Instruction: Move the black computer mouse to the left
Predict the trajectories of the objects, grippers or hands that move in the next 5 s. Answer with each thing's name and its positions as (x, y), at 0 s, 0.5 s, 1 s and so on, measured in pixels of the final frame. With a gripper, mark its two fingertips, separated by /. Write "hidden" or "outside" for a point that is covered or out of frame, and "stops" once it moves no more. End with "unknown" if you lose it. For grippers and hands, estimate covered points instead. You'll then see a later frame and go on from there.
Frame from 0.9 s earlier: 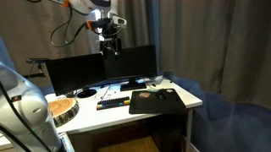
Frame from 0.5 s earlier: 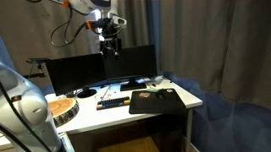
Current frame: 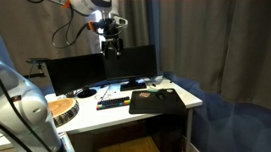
gripper: (119, 60)/(108, 60) (137, 64)/(126, 66) (150, 73)/(138, 73) (153, 78)/(142, 77) (153, 77)/(142, 77) (156, 85)/(145, 84) (160, 90)/(150, 90) (165, 91)/(155, 92) (165, 92)/(155, 92) (167, 93)/(158, 95) (166, 93)/(158, 96)

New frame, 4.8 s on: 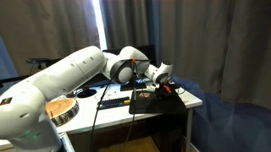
black computer mouse: (160, 96) (160, 96) (160, 96) (160, 96) (160, 96) (159, 96) (153, 96) (148, 96) (145, 96) stops
small pink patterned sticker: (145, 95) (145, 95) (145, 95) (145, 95) (145, 95) (145, 95) (143, 95) (137, 95) (135, 96) stops
gripper: (167, 93)/(158, 96) (166, 93)/(158, 96) (164, 95)/(158, 97) (163, 95)/(157, 97) (165, 95)/(159, 97) (163, 94)/(157, 97) (157, 94)/(151, 96) (151, 94)/(145, 97) (148, 96)/(140, 98) (148, 94)/(140, 96) (149, 89)/(140, 91)

